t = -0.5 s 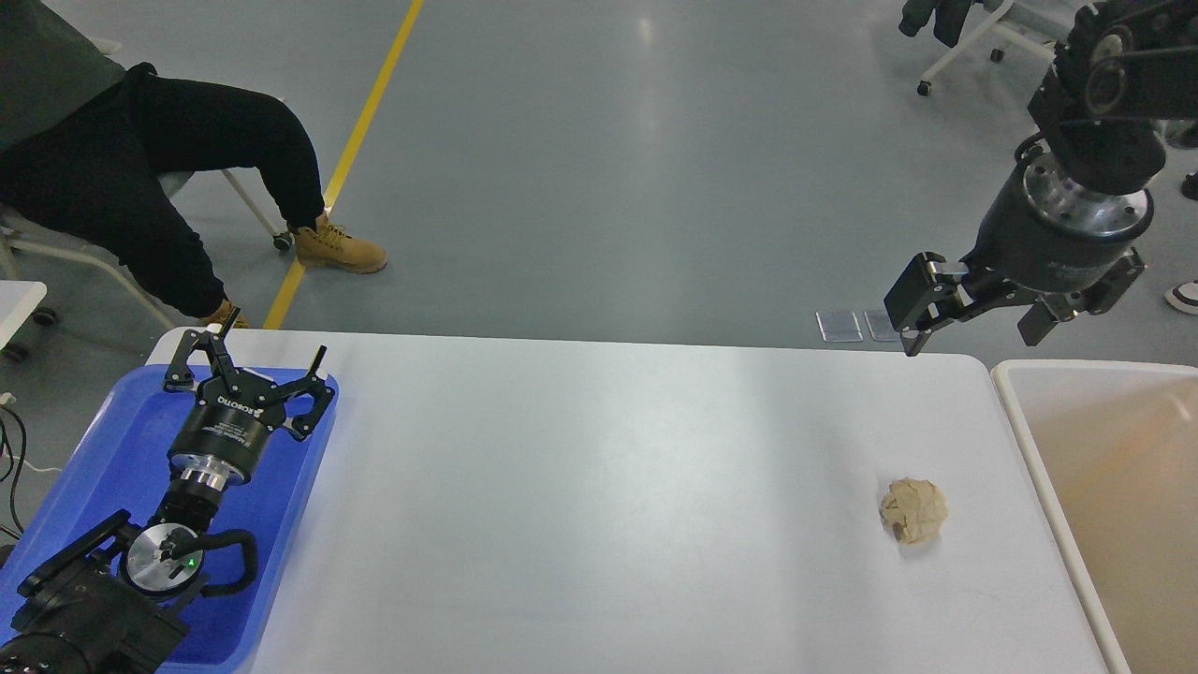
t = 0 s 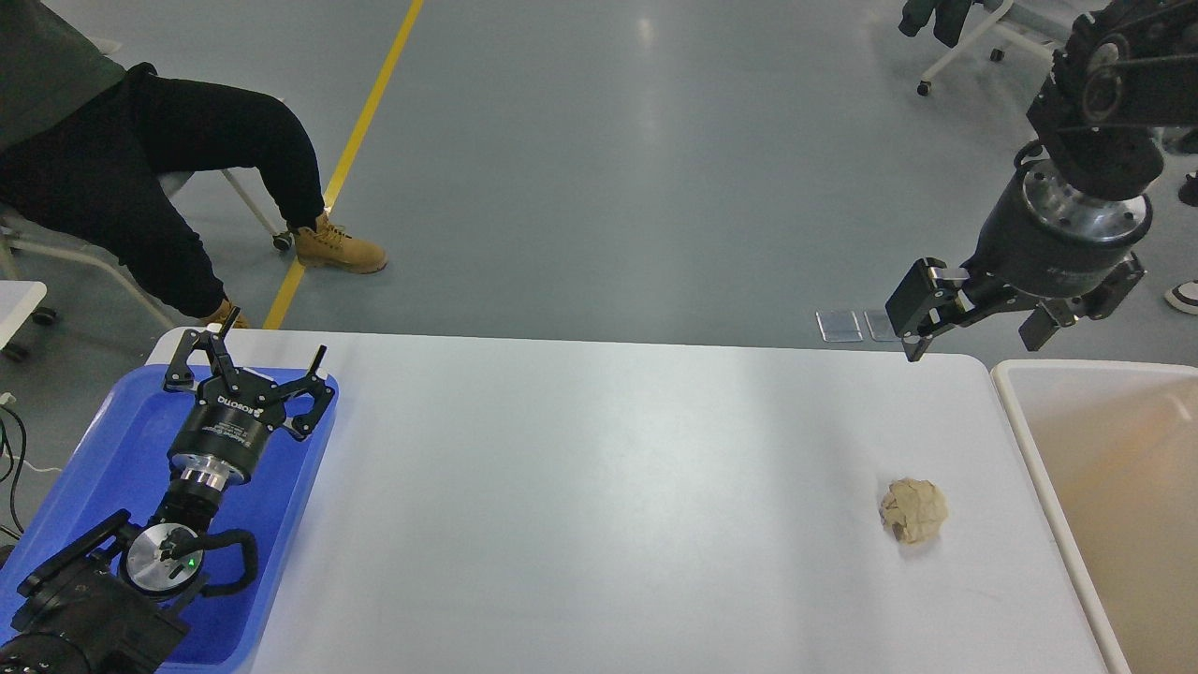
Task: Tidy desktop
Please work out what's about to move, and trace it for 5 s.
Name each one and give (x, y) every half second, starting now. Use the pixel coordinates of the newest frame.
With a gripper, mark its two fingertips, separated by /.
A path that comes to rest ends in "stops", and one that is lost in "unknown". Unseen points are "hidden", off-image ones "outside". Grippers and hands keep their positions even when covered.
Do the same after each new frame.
crumpled beige paper ball: (913, 511) (913, 511) (913, 511) (913, 511) (913, 511) (913, 511) (914, 513) (923, 520) (919, 522) (962, 474) (1027, 347)
robot's right gripper: (894, 335)/(998, 330) (877, 370)/(976, 366) (834, 426)/(918, 427) (852, 459)/(928, 456) (859, 474)/(933, 467) (866, 480)/(939, 473) (881, 494)/(954, 486) (888, 499)/(930, 494) (904, 496)/(904, 496) (944, 447)/(944, 447) (1003, 313)/(1003, 313)

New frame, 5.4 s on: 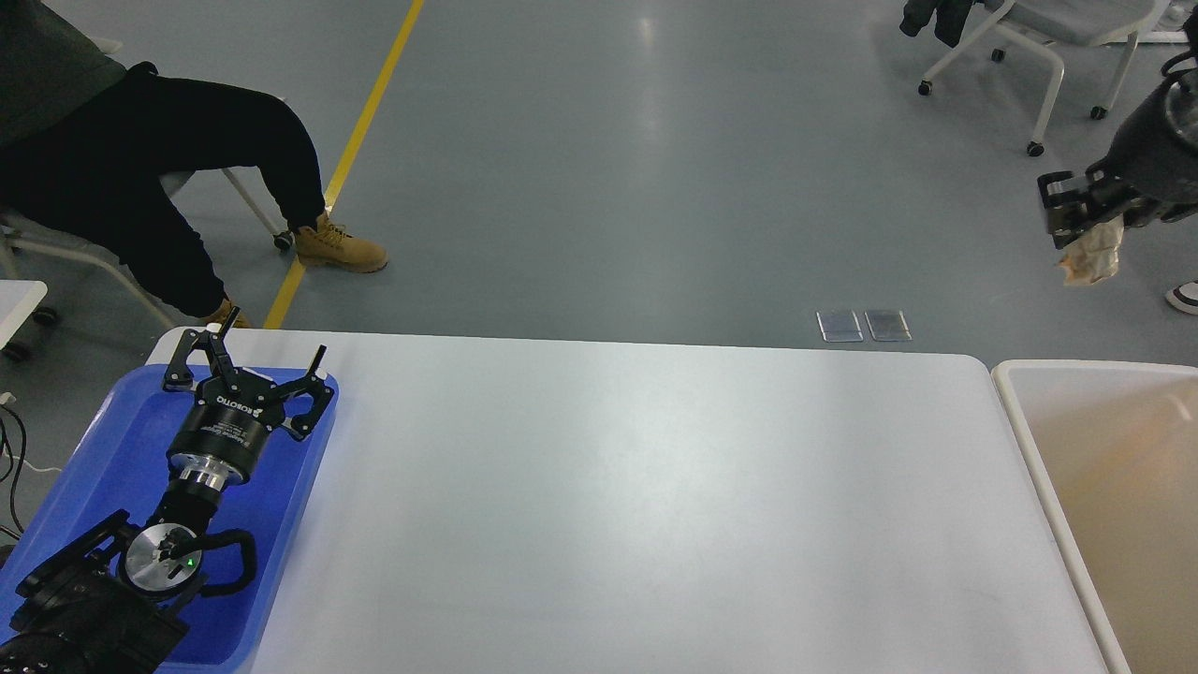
crumpled beige paper ball: (1091, 251) (1158, 173) hidden hidden hidden hidden (1132, 500) hidden hidden hidden hidden
robot's right gripper: (1048, 231)/(1048, 231) (1172, 132)/(1172, 132) outside outside outside (1178, 498)/(1178, 498) outside/(1150, 547) outside/(1166, 543) (1184, 395)/(1130, 454) (1025, 287)/(973, 344) (886, 286)/(835, 339)

